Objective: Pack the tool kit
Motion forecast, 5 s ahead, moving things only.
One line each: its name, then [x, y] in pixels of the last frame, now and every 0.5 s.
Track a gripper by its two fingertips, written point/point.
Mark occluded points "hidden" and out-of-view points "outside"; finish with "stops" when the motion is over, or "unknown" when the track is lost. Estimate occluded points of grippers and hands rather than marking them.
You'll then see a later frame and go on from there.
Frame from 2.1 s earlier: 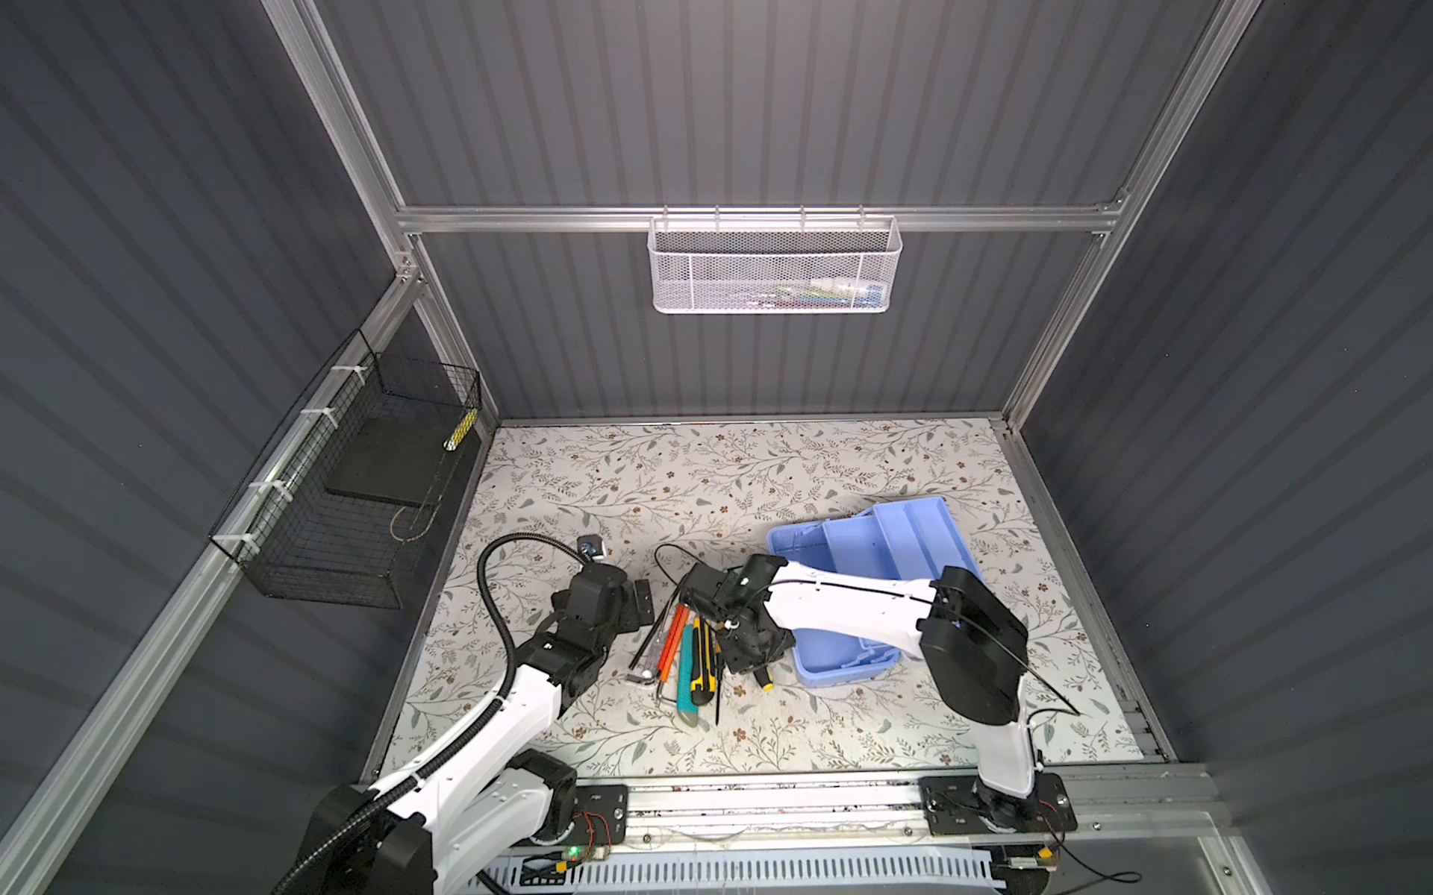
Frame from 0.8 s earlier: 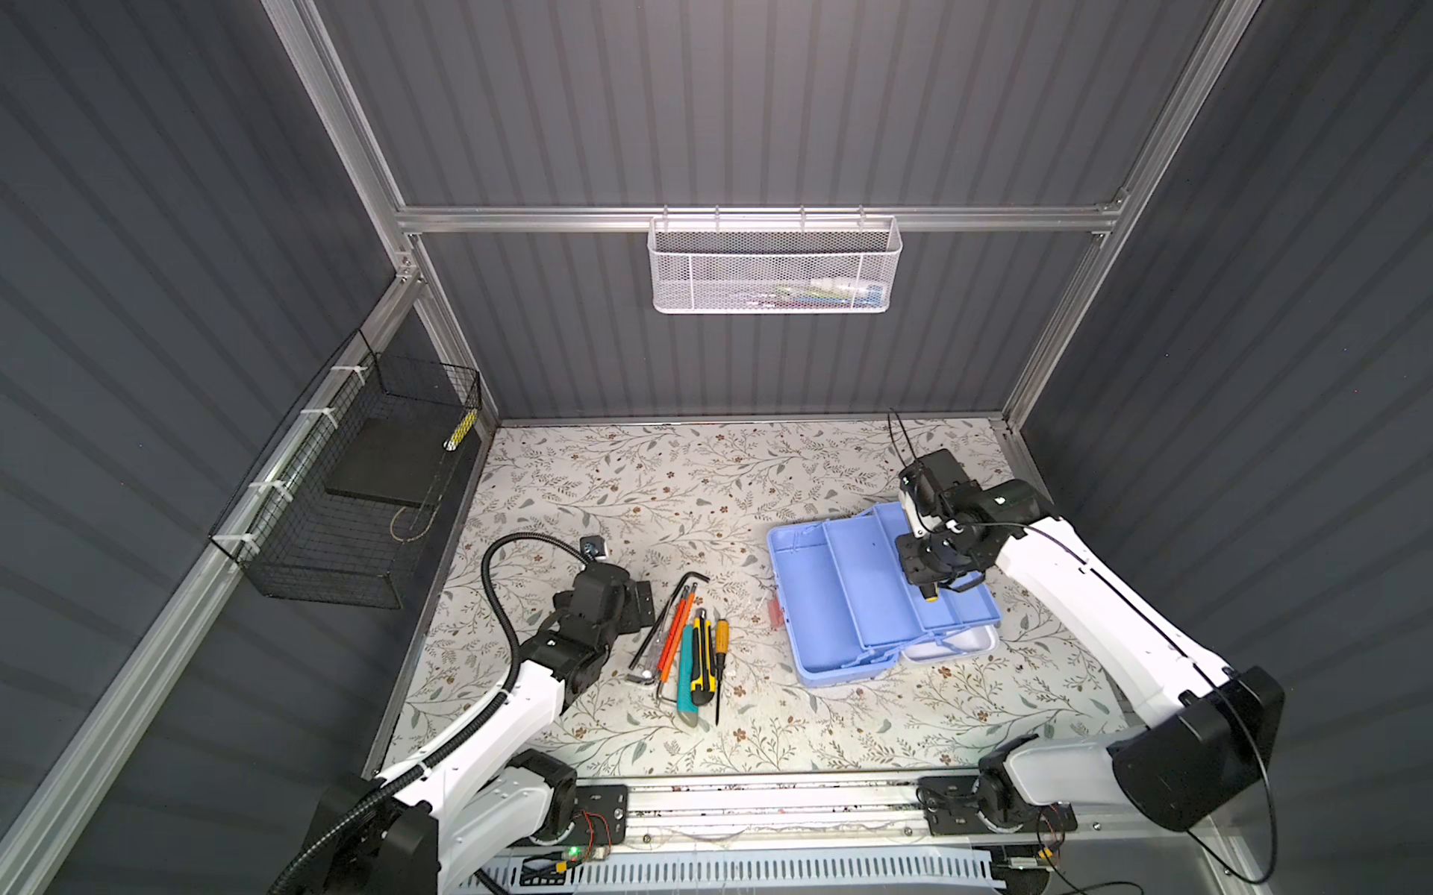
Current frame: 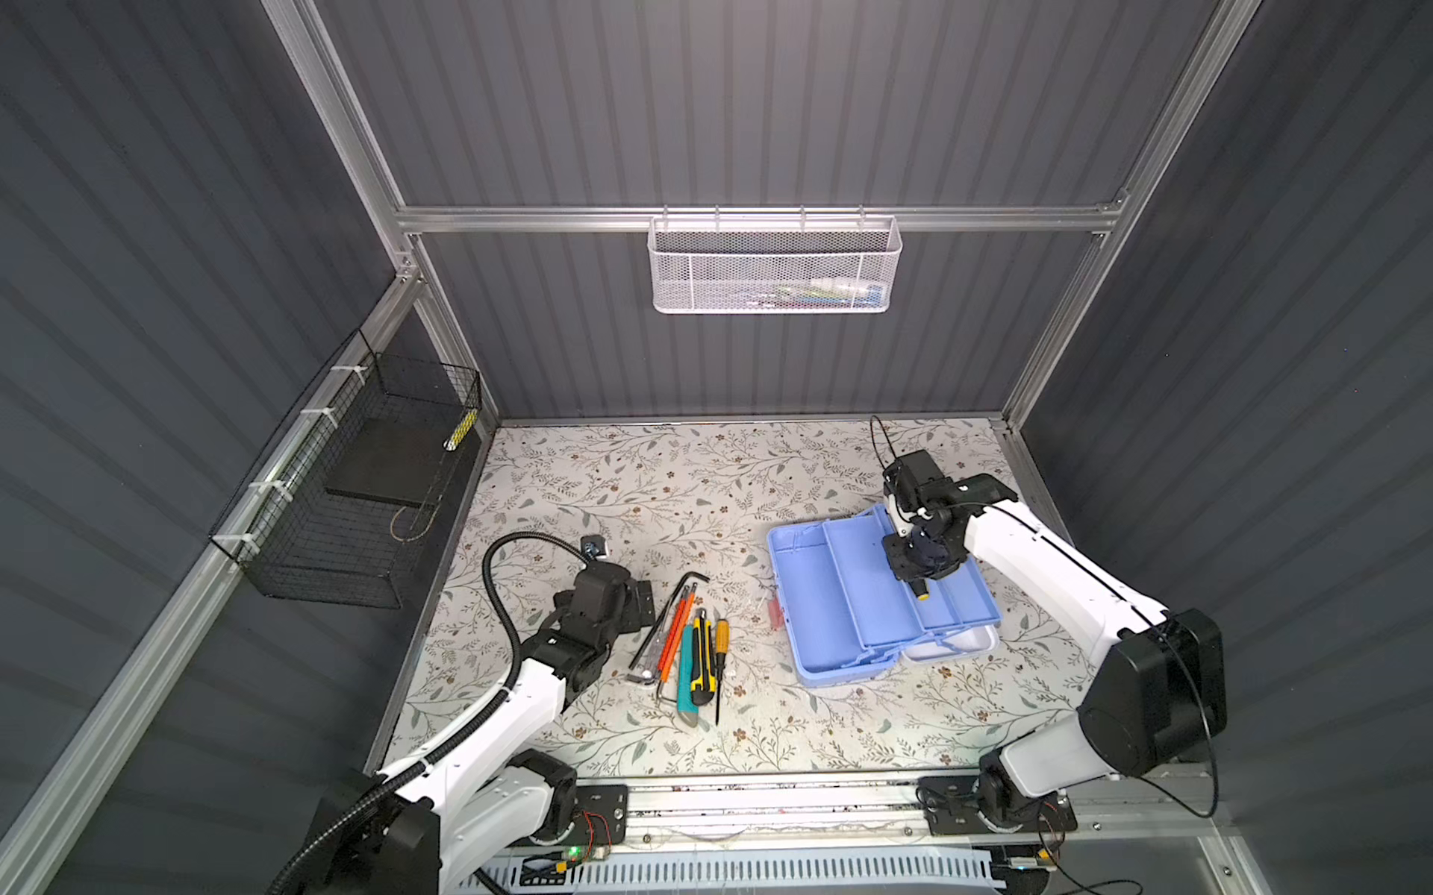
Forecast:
orange-handled screwdriver: [721, 665] [721, 665] [721, 665] [721, 665] [725, 665] [730, 666] [734, 667] [732, 665] [749, 621] [873, 546] [930, 546]
robot's right gripper: [901, 569]/[918, 565] [886, 549]/[915, 543] [735, 604]/[763, 595] [714, 639]/[742, 628] [709, 646]/[736, 635] [709, 644]/[730, 636] [725, 647]/[744, 639] [719, 643]/[736, 636] [726, 603]/[738, 598] [852, 517]/[865, 514] [918, 519]/[932, 516]

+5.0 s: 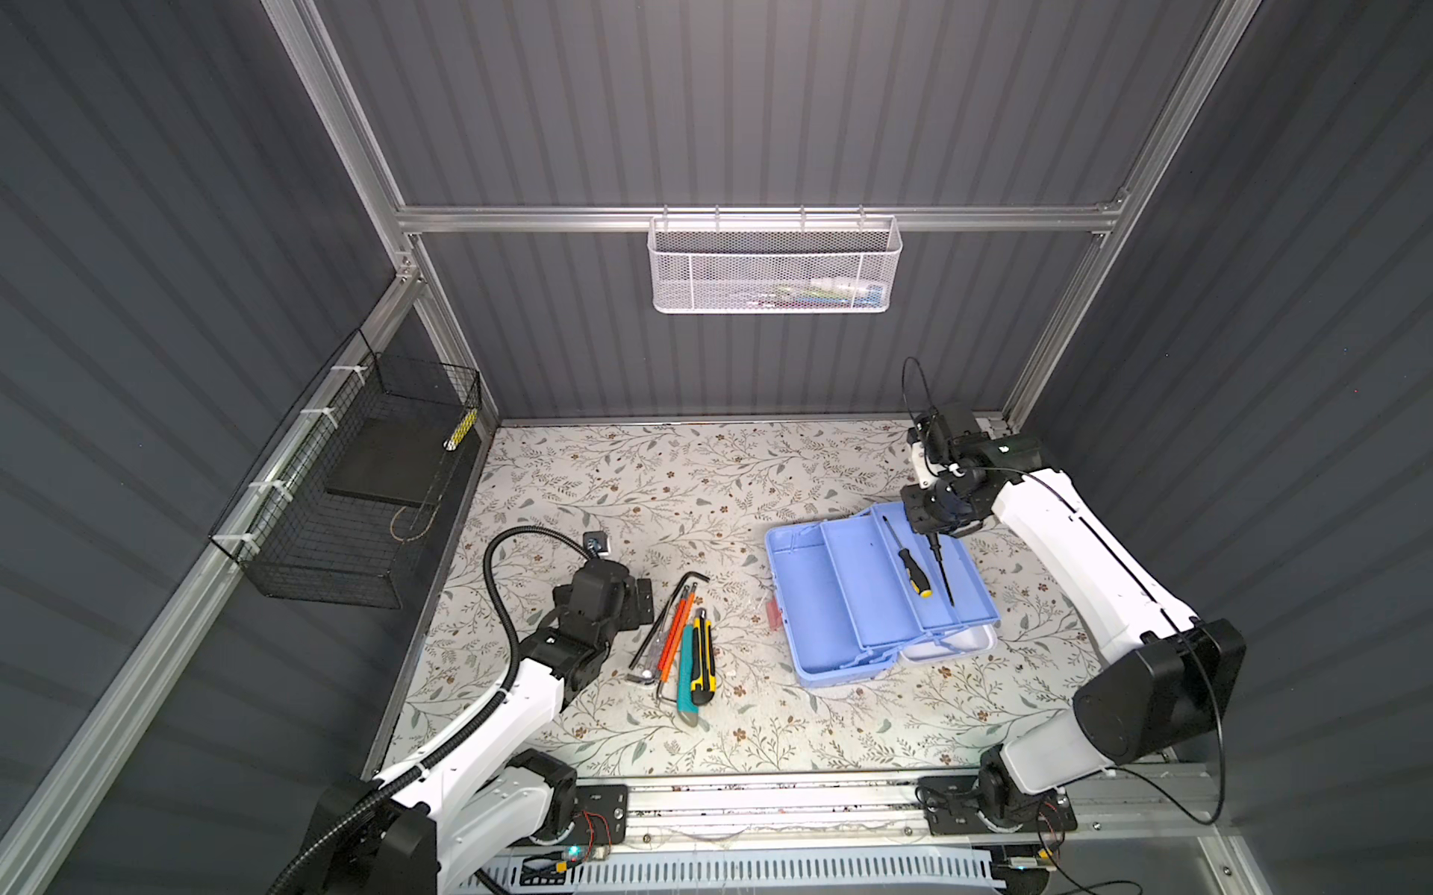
yellow and black utility knife: [703, 658] [703, 658] [703, 658] [703, 658] [703, 658] [705, 659] [712, 662] [722, 662] [723, 662] [727, 656] [743, 631]
robot's right gripper: [917, 519]/[931, 517] [906, 523]/[919, 520] [897, 525]/[915, 521] [863, 517]/[894, 510] [731, 618]/[758, 602] [695, 662]/[728, 648] [693, 663]/[726, 649] [718, 665]/[749, 647] [715, 672]/[745, 650] [716, 669]/[737, 654] [725, 664]/[744, 651]

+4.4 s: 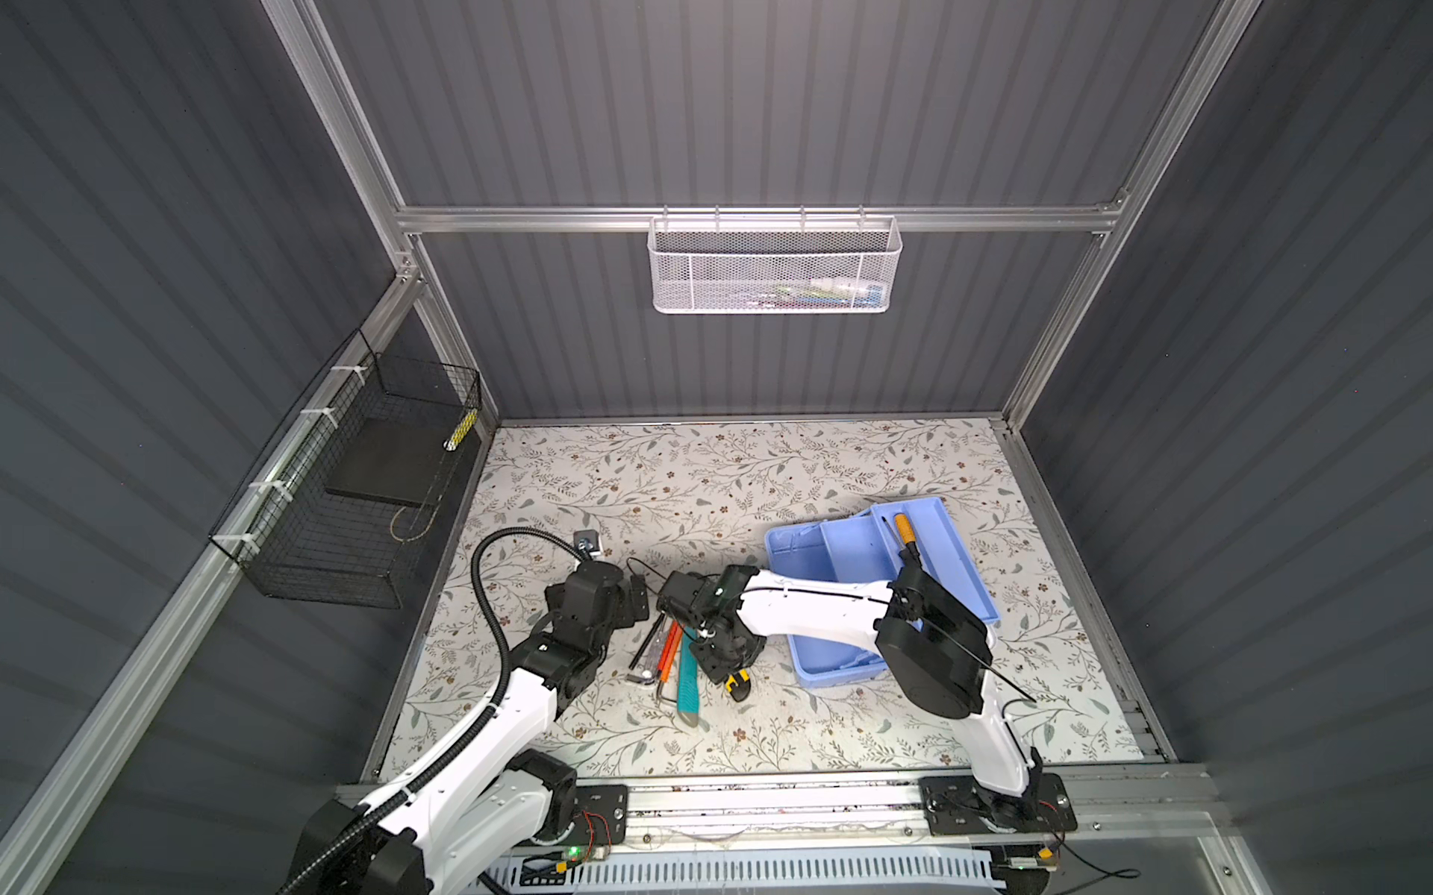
yellow and black utility knife: [723, 662] [738, 638] [754, 613] [788, 601] [826, 592] [860, 584] stops
robot's right gripper: [715, 670]/[739, 653] [719, 667]/[738, 654] [738, 626]/[759, 615] [815, 571]/[837, 566] [850, 583]/[872, 579] [850, 589]/[873, 585] [840, 574]/[869, 569] [714, 626]/[745, 611] [677, 680]/[710, 658] [682, 688]/[712, 665] [695, 684]/[717, 667]

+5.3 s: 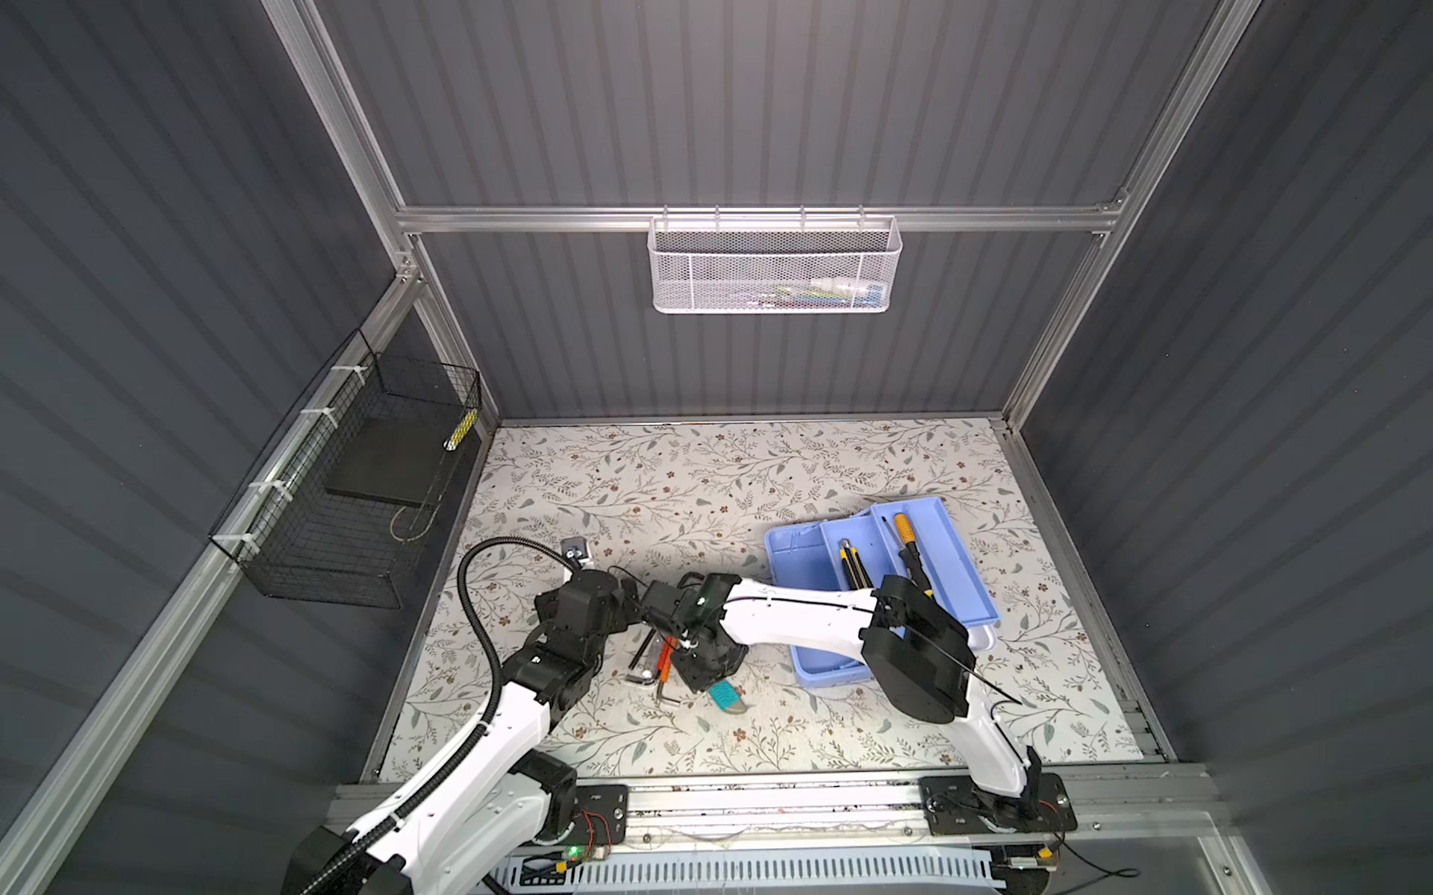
teal utility knife: [710, 676] [722, 650] [742, 617] [817, 580] [871, 578] [885, 579] stops
robot's left gripper: [564, 590]/[623, 580] [564, 590]/[623, 580] [564, 590]/[623, 580] [564, 590]/[623, 580] [564, 591]/[624, 581] [564, 591]/[624, 582] [573, 591]/[632, 583] [595, 607]/[651, 598] [587, 620]/[640, 603] [606, 606]/[656, 588] [628, 617]/[673, 596]
robot's right gripper: [700, 680]/[715, 669] [716, 669]/[731, 659] [727, 619]/[743, 612] [809, 566]/[826, 563] [862, 576]/[879, 574] [865, 576]/[887, 572] [856, 570]/[874, 567] [766, 598]/[785, 591] [745, 630]/[765, 623] [744, 634]/[765, 628] [709, 638]/[732, 632]

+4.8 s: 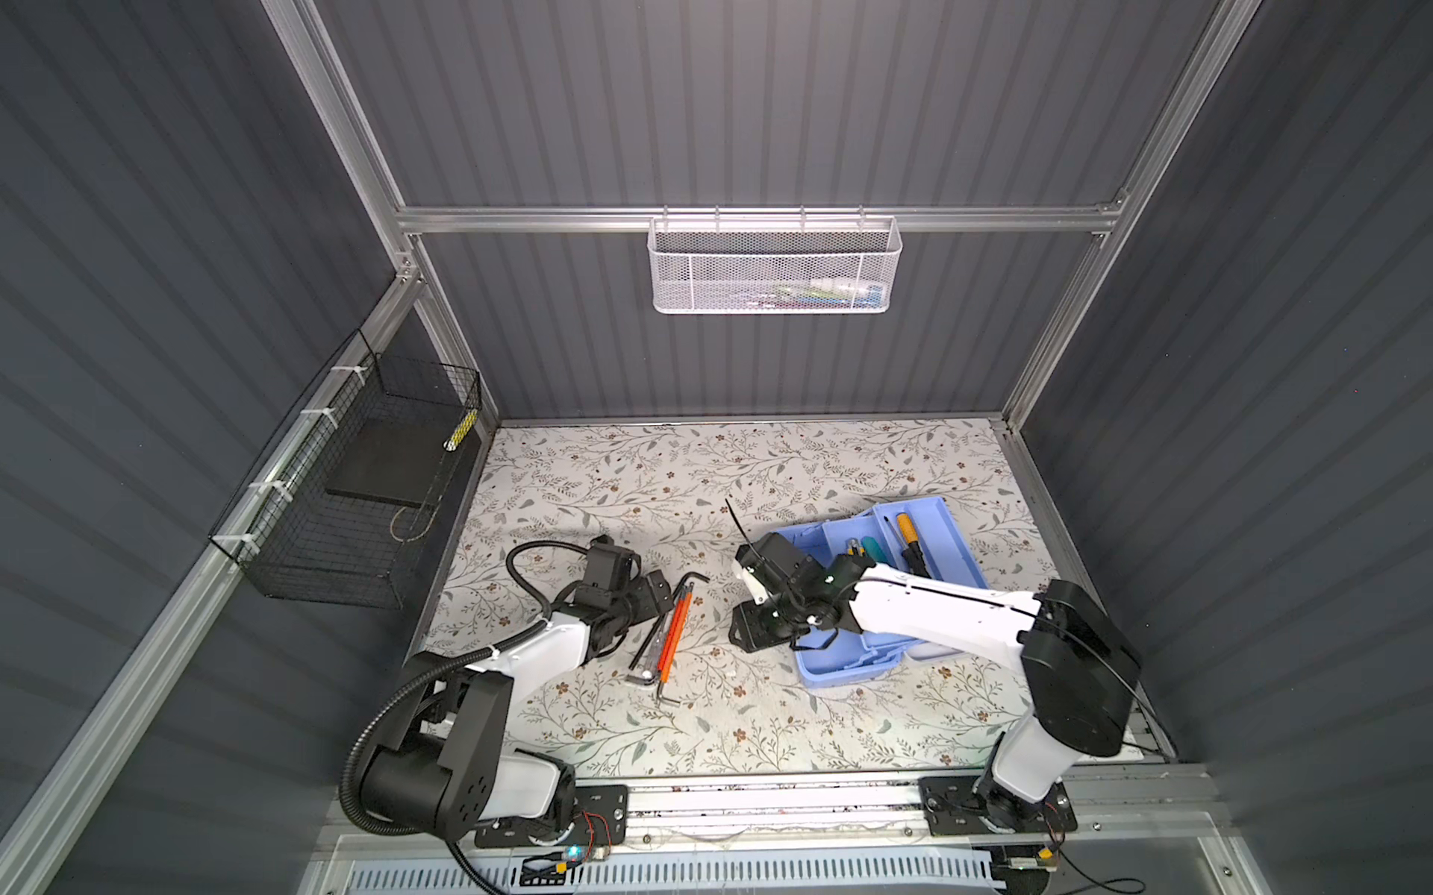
thin silver tool: [643, 642] [637, 642] [632, 642] [631, 642] [631, 642] [629, 642] [631, 642] [639, 639] [656, 632] [759, 605] [862, 579]
robot's left gripper: [622, 608]/[669, 589] [628, 629]/[672, 607] [577, 604]/[631, 577] [540, 615]/[600, 585] [523, 622]/[586, 593] [522, 623]/[585, 594] [521, 622]/[585, 594] [520, 622]/[584, 594] [520, 622]/[584, 593] [563, 600]/[622, 581] [582, 591]/[639, 574]
robot's right gripper: [730, 638]/[753, 632] [684, 639]/[707, 633] [675, 617]/[697, 603] [638, 640]/[660, 628] [629, 638]/[653, 625] [618, 630]/[643, 617] [619, 620]/[636, 610] [612, 621]/[621, 617] [612, 609]/[620, 605] [714, 531]/[723, 528] [864, 511]/[874, 510]

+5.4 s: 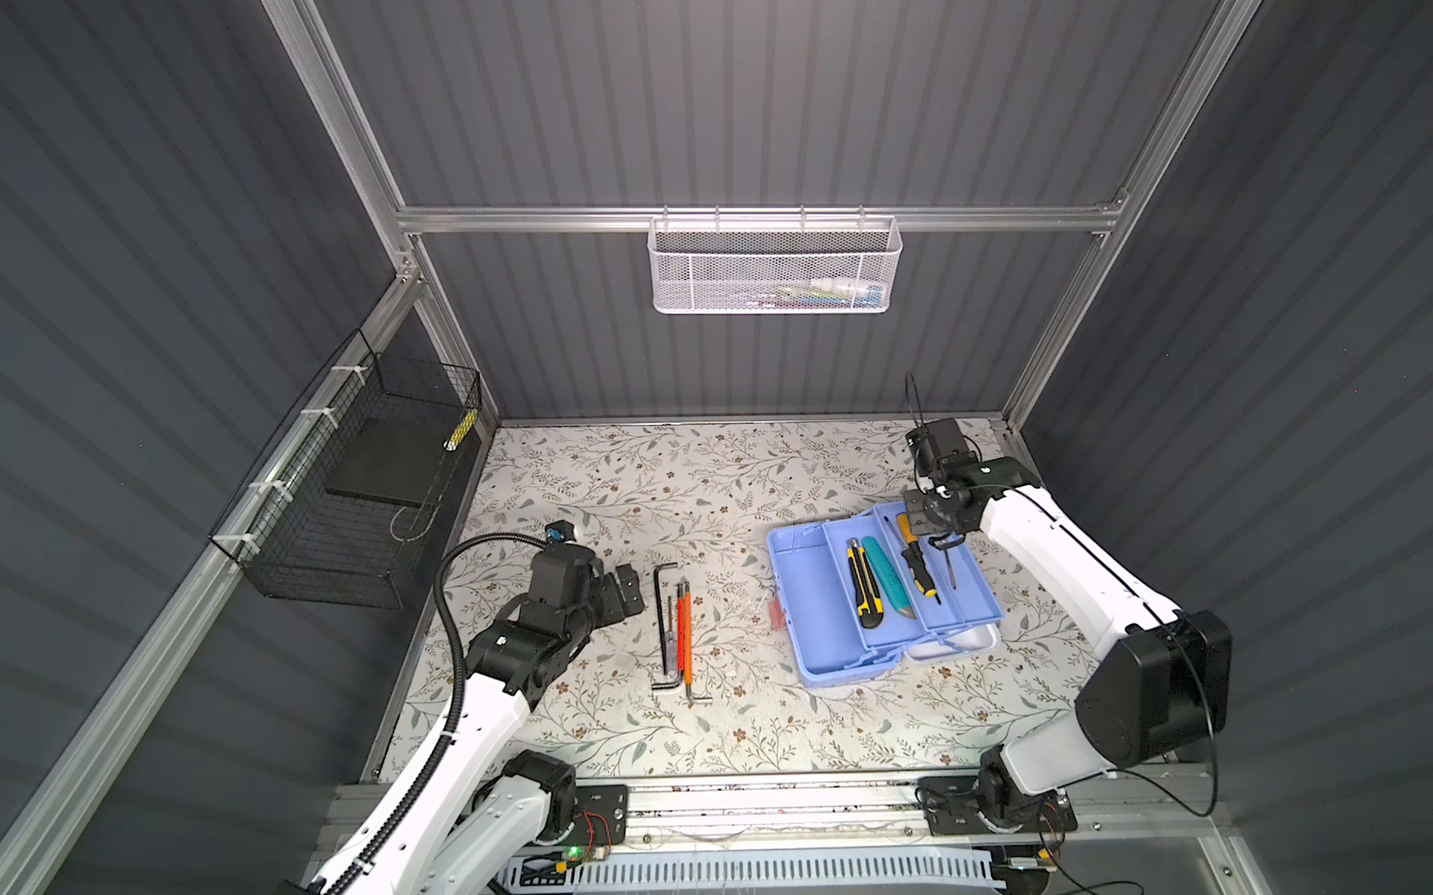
robot's right gripper: [931, 514]/[942, 512] [932, 523]/[942, 522] [922, 527]/[945, 524] [866, 506]/[896, 504] [690, 617]/[710, 608] [680, 634]/[696, 624] [680, 636]/[693, 628] [687, 637]/[700, 629] [716, 639]/[728, 631] [693, 648]/[715, 636] [681, 669]/[703, 654]

